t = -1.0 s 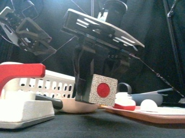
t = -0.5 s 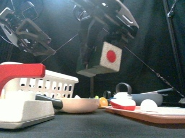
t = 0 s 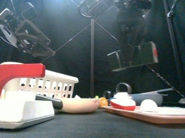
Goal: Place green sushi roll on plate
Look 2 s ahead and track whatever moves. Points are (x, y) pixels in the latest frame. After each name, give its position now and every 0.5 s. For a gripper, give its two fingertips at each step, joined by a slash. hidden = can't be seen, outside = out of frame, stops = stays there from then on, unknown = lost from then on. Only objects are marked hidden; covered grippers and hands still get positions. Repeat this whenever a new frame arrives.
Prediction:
green sushi roll: (133, 56) (161, 69) (164, 86) (166, 101) (167, 104)
robot's left gripper: (55, 50)/(49, 39) (54, 52)/(48, 41) (53, 53)/(48, 42) stops
robot's right gripper: (136, 57)/(135, 59) (148, 70)/(141, 74) (159, 85)/(149, 89) (158, 86)/(149, 90) (150, 79)/(142, 85)

